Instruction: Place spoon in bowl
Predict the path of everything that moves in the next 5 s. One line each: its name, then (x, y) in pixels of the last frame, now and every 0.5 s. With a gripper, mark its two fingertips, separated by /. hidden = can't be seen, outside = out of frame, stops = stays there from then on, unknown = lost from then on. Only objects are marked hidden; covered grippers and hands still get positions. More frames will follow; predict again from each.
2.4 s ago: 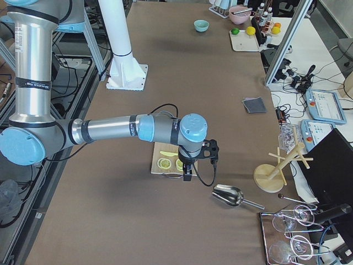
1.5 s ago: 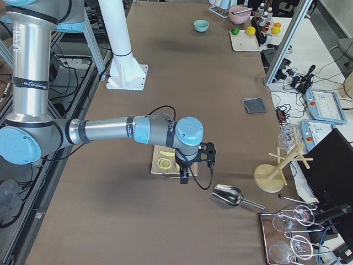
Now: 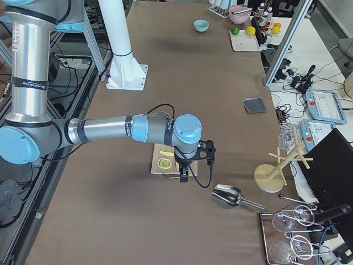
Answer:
mint green bowl: (201, 25) (201, 25) (201, 25) (201, 25) (201, 25) (201, 26) (201, 26) (203, 26) (207, 25) (206, 36) (203, 51)
robot's left gripper: outside/(195, 2) outside/(195, 3) (197, 3)/(196, 7) (201, 11)/(199, 14) (199, 18)/(197, 21) (197, 24)/(194, 27) (195, 28)/(193, 31) (195, 30)/(194, 32) (198, 30)/(198, 30) (205, 37)/(205, 37) (201, 56)/(201, 56)
robot's right gripper: (183, 157)/(183, 177) (183, 158)/(183, 178) (184, 157)/(184, 177) (185, 156)/(186, 176) (186, 156)/(187, 176) (186, 156)/(187, 176) (186, 156)/(186, 176) (185, 157)/(186, 177) (187, 155)/(188, 175) (196, 148)/(197, 168) (201, 138)/(201, 156)

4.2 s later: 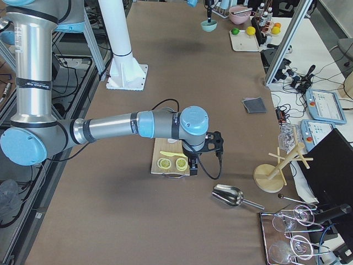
mint green bowl: (208, 25) (205, 41) (202, 56) (199, 68) (199, 71) (200, 72) stops
robot's left gripper: (202, 30)/(202, 30) (204, 43)/(204, 43) (199, 61)/(199, 61) (195, 69)/(195, 69) (195, 72)/(196, 73) (200, 59)/(201, 62) (205, 48)/(204, 51) (207, 45)/(206, 48) stops
robot's right gripper: (190, 152)/(191, 172) (199, 145)/(199, 165) (200, 133)/(202, 151) (199, 121)/(202, 137) (196, 118)/(200, 133) (195, 117)/(199, 132) (190, 122)/(196, 134) (185, 128)/(191, 139) (183, 130)/(188, 139) stops

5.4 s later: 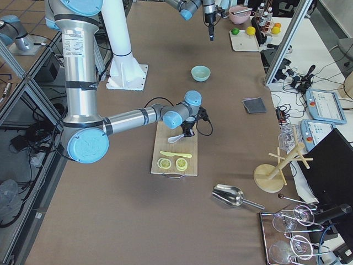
white spoon: (178, 137) (180, 126) (187, 106) (197, 81) (203, 66) (203, 67) (203, 67) (203, 70) hidden hidden hidden
robot's left gripper: (208, 43)/(207, 46) (208, 43)/(207, 46) (208, 42)/(207, 45) (212, 28)/(210, 32) (211, 13)/(210, 17) (209, 10)/(209, 15) (209, 11)/(208, 16) stops
robot's right gripper: (184, 134)/(186, 136) (186, 127)/(187, 129) (198, 97)/(199, 99) (212, 71)/(212, 73) (210, 64)/(210, 67) (209, 66)/(209, 68) (209, 66)/(209, 68) (210, 67)/(210, 69) (212, 63)/(212, 70) (224, 69)/(226, 82) (228, 94)/(232, 109)

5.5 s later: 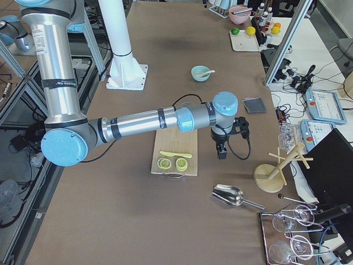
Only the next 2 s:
robot's left gripper: (200, 11)/(199, 16) (197, 7)/(197, 11) (194, 6)/(195, 11) (194, 3)/(195, 7) (194, 3)/(195, 7)
robot's right gripper: (215, 141)/(219, 158) (192, 170)/(194, 191) (185, 175)/(186, 196) stops

